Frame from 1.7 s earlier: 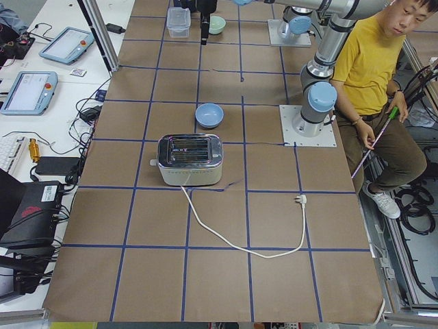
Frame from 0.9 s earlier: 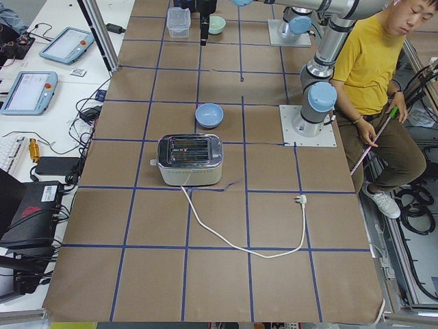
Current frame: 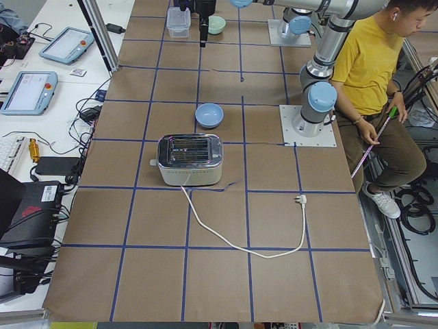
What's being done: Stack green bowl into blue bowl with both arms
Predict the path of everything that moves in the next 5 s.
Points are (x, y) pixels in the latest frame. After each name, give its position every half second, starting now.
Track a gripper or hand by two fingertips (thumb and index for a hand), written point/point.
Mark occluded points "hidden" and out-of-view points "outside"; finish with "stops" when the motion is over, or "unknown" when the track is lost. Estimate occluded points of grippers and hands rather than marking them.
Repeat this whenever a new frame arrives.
metal rod with green handle: (374, 143) (374, 142) (374, 142) (374, 142) (374, 142) (374, 142) (373, 143) (372, 150) (371, 157) (369, 150) (366, 142)
hand on the left: (377, 138)/(378, 144) (376, 139)/(377, 145) (376, 139)/(376, 145) (376, 139)/(377, 145) (377, 139)/(378, 144) (377, 139)/(377, 145) (377, 140)/(375, 147) (377, 144)/(377, 151) (378, 148)/(380, 154) (376, 135)/(378, 142) (373, 123)/(376, 129)
hand on the right: (387, 112)/(400, 121) (388, 112)/(400, 121) (388, 112)/(400, 121) (388, 112)/(401, 121) (388, 112)/(401, 121) (388, 112)/(401, 121) (388, 111)/(397, 120) (383, 113)/(385, 122) (378, 115)/(373, 124) (376, 104)/(369, 114) (373, 93)/(366, 103)
robot's left gripper: (204, 49)/(203, 36) (204, 49)/(203, 37) (203, 50)/(203, 37) (202, 50)/(203, 37) (201, 50)/(204, 38) (201, 55)/(204, 42) (203, 83)/(206, 70) (213, 103)/(213, 90) (213, 113)/(213, 101) (214, 110)/(213, 109) (210, 92)/(210, 91)
robot's right gripper: outside outside outside outside outside outside outside outside (211, 12)/(210, 3) (209, 24)/(206, 15) (210, 31)/(206, 23)

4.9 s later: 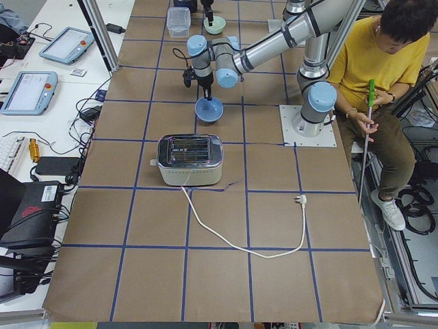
blue bowl: (209, 110) (208, 94) (206, 78) (205, 63) (200, 64) stops
green bowl: (214, 25) hidden hidden hidden hidden hidden hidden (196, 19) (197, 29) (198, 38) (201, 45)
metal rod with green handle: (366, 143) (364, 135) (362, 128) (361, 123) (363, 132) (373, 133) (385, 133) (396, 134) (394, 134) stops
hand on the left: (373, 123)/(376, 129) (369, 121)/(372, 128) (365, 120)/(367, 126) (363, 118)/(364, 125) (371, 107)/(371, 119) (371, 109)/(371, 119) (370, 111)/(371, 119) (369, 114)/(371, 120) (360, 109)/(357, 115) (352, 106)/(346, 112) (350, 109)/(344, 116)
hand on the right: (374, 93)/(366, 103) (372, 91)/(366, 102) (371, 89)/(365, 102) (370, 89)/(365, 103) (370, 100)/(366, 114) (377, 110)/(378, 122) (386, 119)/(391, 129) (394, 129)/(403, 136) (387, 127)/(392, 134) (381, 126)/(384, 134) (379, 126)/(382, 134)
robot's left gripper: (210, 95)/(210, 95) (213, 69)/(213, 68) (210, 61)/(209, 60) (204, 57)/(204, 56) (203, 57)/(203, 56) (197, 51)/(197, 42) (200, 50)/(202, 40) (207, 51)/(210, 41) (202, 56)/(203, 43) stops
robot's right gripper: (210, 30)/(206, 22) (211, 36)/(207, 28) (211, 32)/(210, 29) (210, 27)/(210, 27) (203, 13)/(203, 13) (199, 6)/(199, 6) (196, 11)/(196, 11) (195, 26)/(196, 26) (194, 41)/(194, 40) (196, 54)/(196, 54) (200, 63)/(200, 62)

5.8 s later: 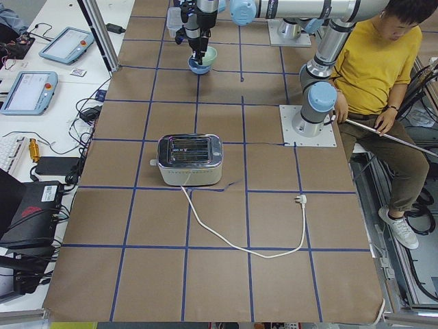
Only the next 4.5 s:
hand on the left: (346, 115)/(341, 123) (355, 119)/(350, 125) (361, 122)/(357, 128) (360, 122)/(356, 128) (360, 123)/(356, 128) (361, 123)/(357, 129) (361, 123)/(357, 129) (367, 106)/(366, 112) (377, 77)/(381, 85) (387, 48)/(397, 58)
robot's right gripper: (200, 67)/(200, 66) (195, 71)/(198, 64) (191, 55)/(196, 45) (193, 26)/(196, 16) (206, 3)/outside outside stops

